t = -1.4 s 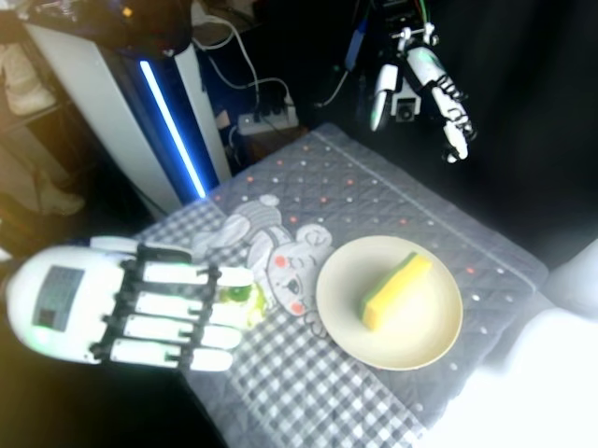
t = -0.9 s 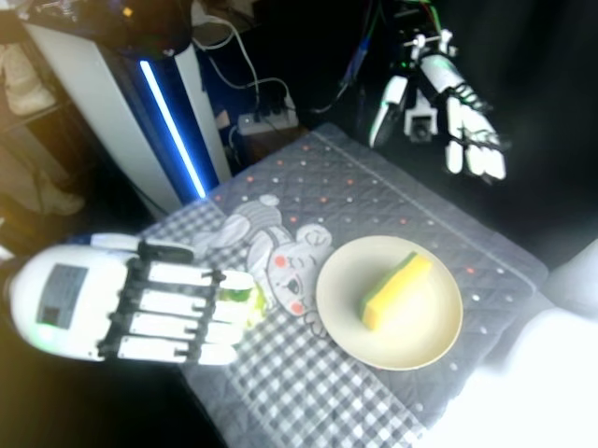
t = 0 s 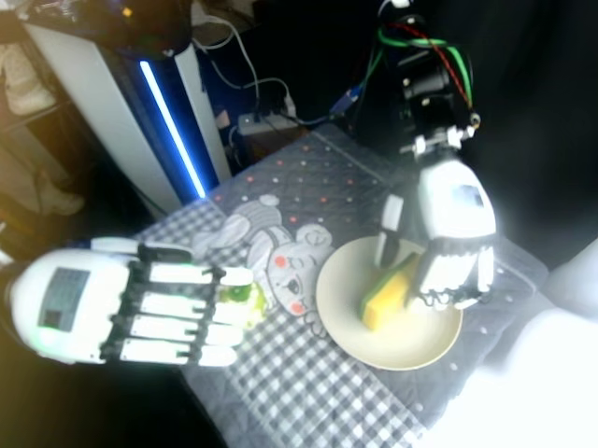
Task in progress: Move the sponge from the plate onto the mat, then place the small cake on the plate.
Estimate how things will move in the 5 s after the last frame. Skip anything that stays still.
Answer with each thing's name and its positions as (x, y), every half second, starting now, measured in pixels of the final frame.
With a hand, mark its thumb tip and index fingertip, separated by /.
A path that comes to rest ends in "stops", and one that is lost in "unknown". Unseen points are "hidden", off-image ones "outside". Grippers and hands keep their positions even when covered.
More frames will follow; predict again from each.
yellow and green sponge: (395, 291) (385, 274) (353, 169) (336, 177) (326, 181) stops
left robot hand: (192, 257)/(252, 276) (193, 256)/(252, 275) (193, 252)/(253, 270) (192, 251)/(251, 271) (201, 250)/(258, 264) (217, 253)/(271, 257) (223, 265)/(267, 270) (229, 277)/(263, 283) (305, 267)/(338, 266) (381, 258)/(412, 249) (386, 240)/(417, 224)
right robot hand: (381, 266)/(414, 301) (385, 251)/(406, 281) (351, 141)/(362, 171) (336, 153)/(349, 187) (319, 149)/(349, 183) (309, 132)/(365, 160) (312, 129)/(377, 155) (315, 127)/(389, 149) (318, 123)/(400, 138) (322, 120)/(412, 126) (325, 115)/(422, 112)

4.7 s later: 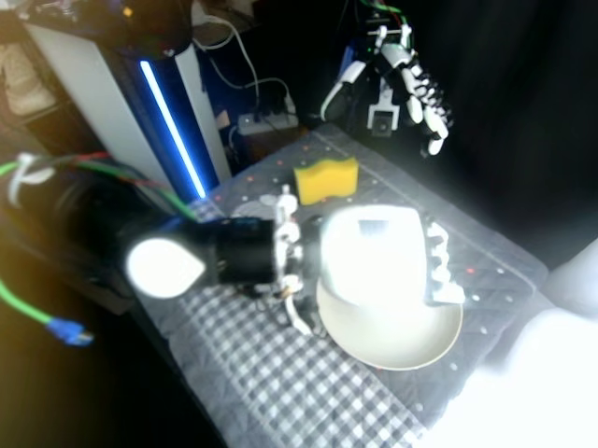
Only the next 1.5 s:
left robot hand: (411, 254)/(442, 243) (369, 230)/(401, 211) (326, 207)/(360, 179) (292, 188)/(327, 154)
right robot hand: (323, 119)/(417, 121) (327, 112)/(425, 106) (331, 106)/(433, 90) (334, 101)/(440, 77)

